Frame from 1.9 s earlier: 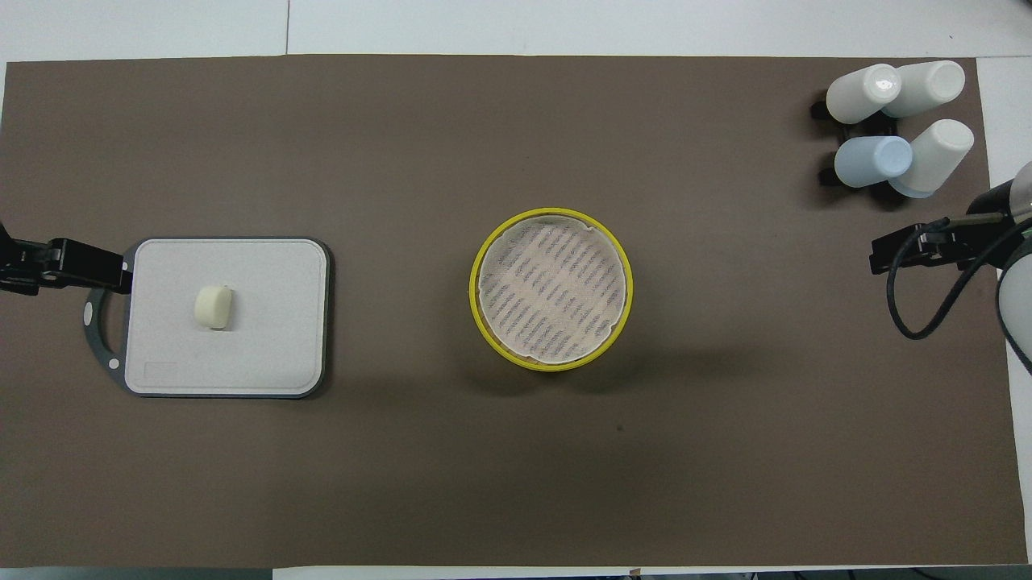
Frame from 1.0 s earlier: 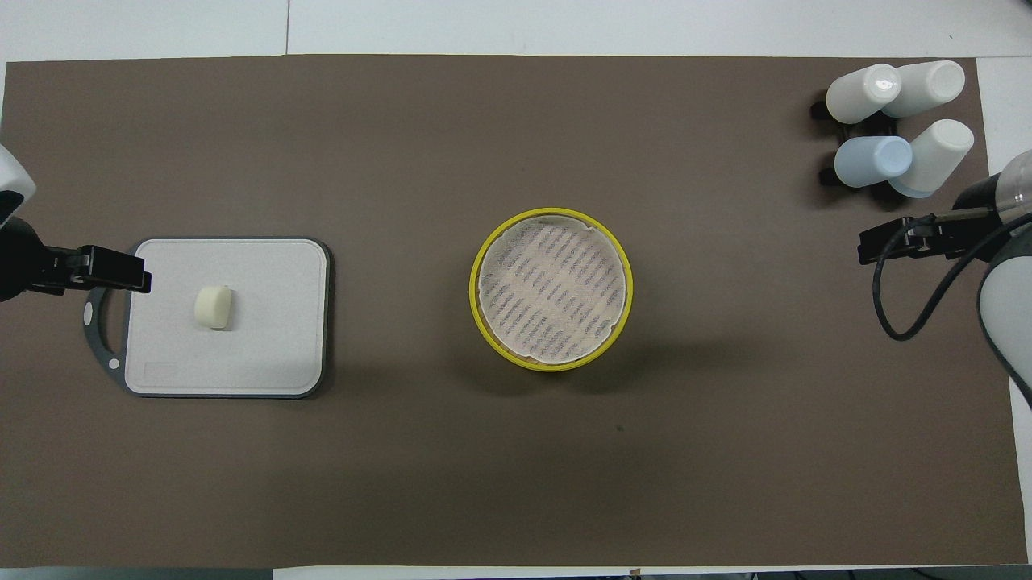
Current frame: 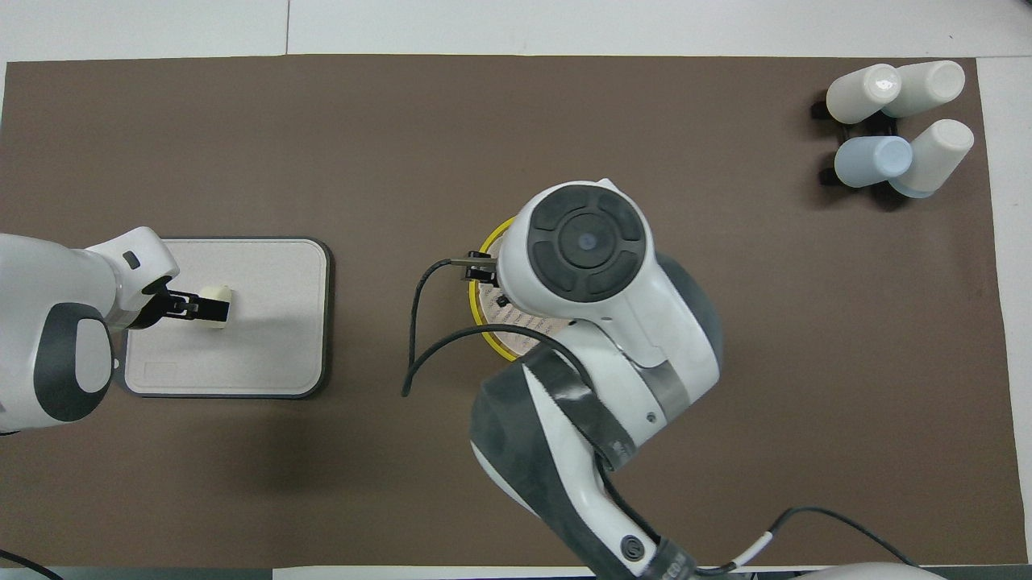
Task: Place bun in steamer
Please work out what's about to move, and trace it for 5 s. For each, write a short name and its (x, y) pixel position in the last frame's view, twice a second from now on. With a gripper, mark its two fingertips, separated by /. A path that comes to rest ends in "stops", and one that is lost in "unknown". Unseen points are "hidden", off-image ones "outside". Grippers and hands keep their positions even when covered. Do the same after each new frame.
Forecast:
white bun: (213, 306) (213, 306) (213, 306) (208, 297) (227, 264) (396, 256) hidden hidden hidden (556, 324) (556, 324)
yellow-rimmed woven steamer lid: (552, 288) (552, 288) (552, 288) (555, 288) (630, 219) hidden (822, 139) (834, 143) (835, 148) (835, 148) hidden
robot's left gripper: (221, 309)/(162, 300) (237, 315)/(184, 303) (228, 309)/(206, 304) (219, 302)/(205, 298) (225, 267)/(210, 265) (396, 243)/(379, 244) (537, 301)/(519, 300) (569, 329)/(551, 328) (575, 324)/(539, 323) (545, 293)/(483, 298) (383, 257)/(310, 268)
robot's right gripper: (561, 283)/(490, 274) (498, 297)/(433, 287) (491, 307)/(432, 300) (481, 296)/(471, 296) (538, 229)/(531, 229) (684, 164)/(677, 165) (748, 151)/(741, 152) (759, 152)/(752, 153) (756, 158)/(749, 159) (755, 157)/(748, 158) (619, 187)/(611, 187)

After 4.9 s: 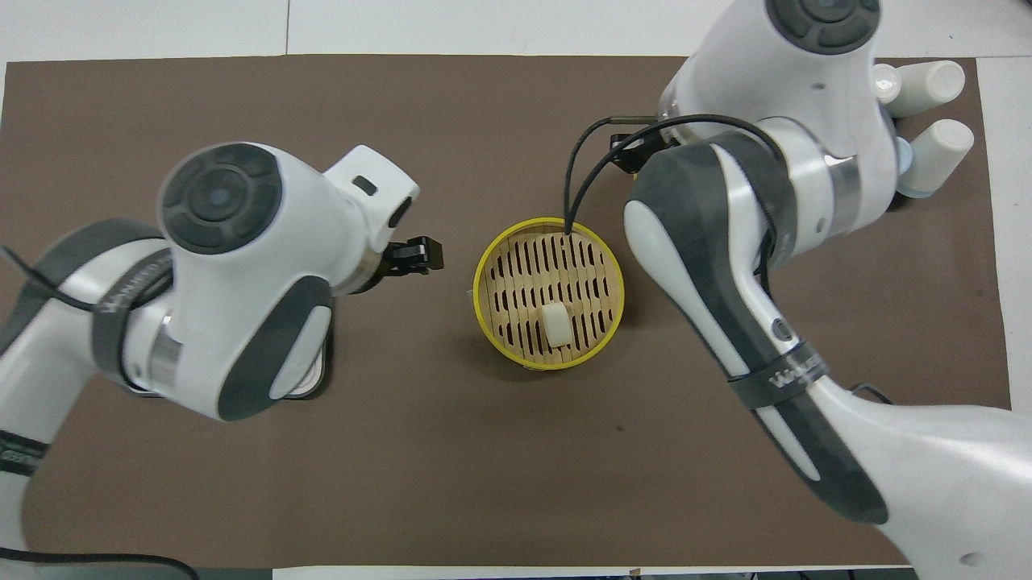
yellow-rimmed woven steamer lid: hidden (593, 256) (566, 268) (556, 278) (553, 283) stops
robot's left gripper: (420, 263)/(349, 274) (243, 255)/(166, 262) (181, 280)/(96, 285) (150, 302)/(63, 306) (140, 302)/(53, 307) (139, 295)/(51, 300) (150, 295)/(62, 298) stops
robot's right gripper: (649, 174)/(642, 174) (511, 244)/(504, 243) (482, 257)/(475, 255) (481, 267)/(475, 266) (478, 270)/(472, 269) (478, 276)/(472, 275) (488, 284)/(466, 281) (547, 253)/(482, 244) (729, 188)/(656, 201) (871, 228)/(793, 239) (922, 240)/(842, 247)

